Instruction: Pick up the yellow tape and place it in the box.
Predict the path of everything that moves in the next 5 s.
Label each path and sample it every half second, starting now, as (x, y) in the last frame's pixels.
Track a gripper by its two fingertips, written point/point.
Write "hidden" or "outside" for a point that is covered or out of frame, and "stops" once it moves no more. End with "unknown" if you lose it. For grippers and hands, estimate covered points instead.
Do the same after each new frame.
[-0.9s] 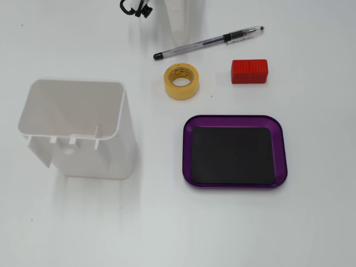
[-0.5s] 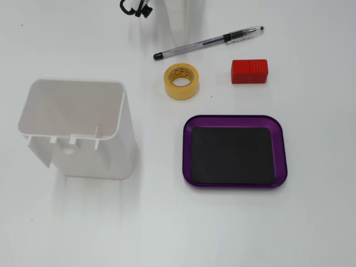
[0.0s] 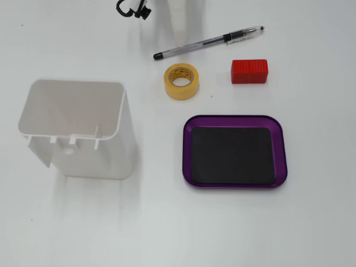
yellow tape roll: (181, 81) (181, 81) (181, 81) (182, 82) (203, 63) (239, 64) (255, 105) (244, 135) (236, 146) stops
white robot gripper: (179, 32)/(181, 39) (177, 14)/(179, 20) (181, 59)/(181, 51) (183, 79)/(182, 68) (202, 60)/(201, 52) (236, 61)/(234, 54) (251, 103)/(249, 95) (242, 122)/(241, 114) (239, 83)/(237, 84) (198, 18)/(197, 20) (181, 10)/(181, 13)

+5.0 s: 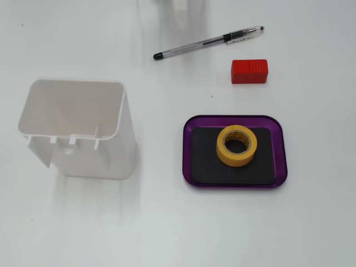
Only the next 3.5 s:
white robot gripper: (181, 10)/(181, 13) (183, 48)/(182, 46) (182, 45)/(182, 43) stops

